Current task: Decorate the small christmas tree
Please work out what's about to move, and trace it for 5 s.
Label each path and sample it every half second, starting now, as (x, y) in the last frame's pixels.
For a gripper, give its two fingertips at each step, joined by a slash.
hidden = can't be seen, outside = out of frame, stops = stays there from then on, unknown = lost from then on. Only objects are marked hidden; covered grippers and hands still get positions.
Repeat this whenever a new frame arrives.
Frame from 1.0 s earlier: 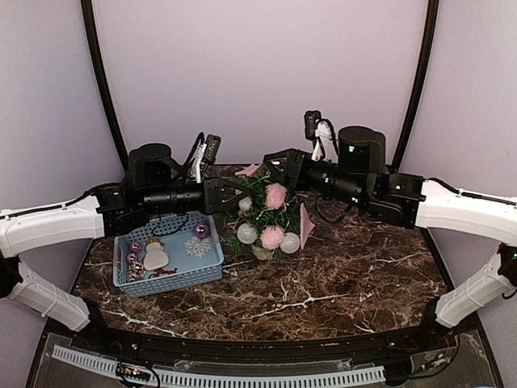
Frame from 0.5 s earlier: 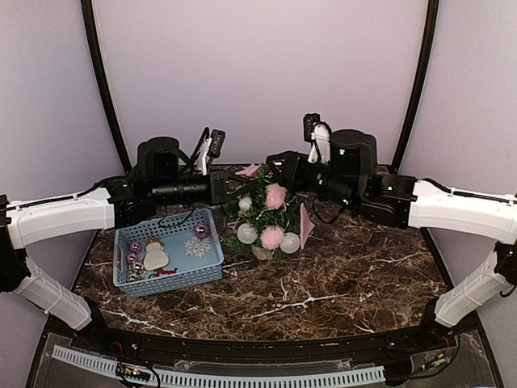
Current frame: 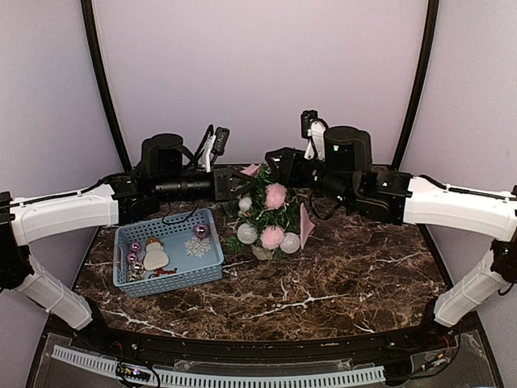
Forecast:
left gripper: (256, 179)/(255, 183) (255, 179)/(255, 182) (254, 180)/(254, 183) (254, 182)/(253, 186) (254, 185)/(254, 190) (254, 187)/(254, 191) (255, 187)/(254, 191) (256, 186)/(255, 191) (257, 185)/(256, 192) (253, 181)/(252, 187) (243, 174)/(242, 178)
right gripper: (266, 154)/(267, 162) (265, 157)/(266, 164) (265, 158)/(266, 165) (266, 158)/(267, 165) (267, 159)/(268, 166) (265, 159)/(266, 166) (266, 159)/(267, 167) (265, 162)/(268, 171) stops

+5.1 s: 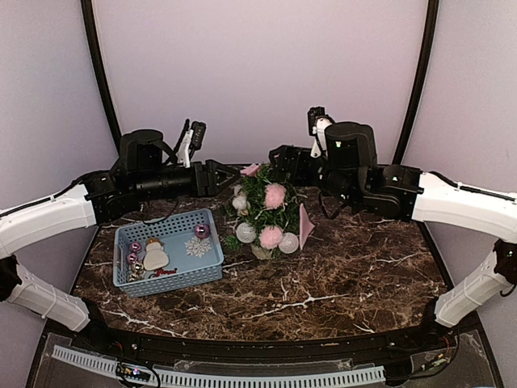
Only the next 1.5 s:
left gripper: (241, 172)/(240, 175) (210, 158)/(209, 161) (152, 176)/(154, 185) (110, 213)/(115, 228)
right gripper: (270, 153)/(271, 173) (304, 143)/(308, 161) (358, 164)/(359, 181) (402, 201)/(397, 218)

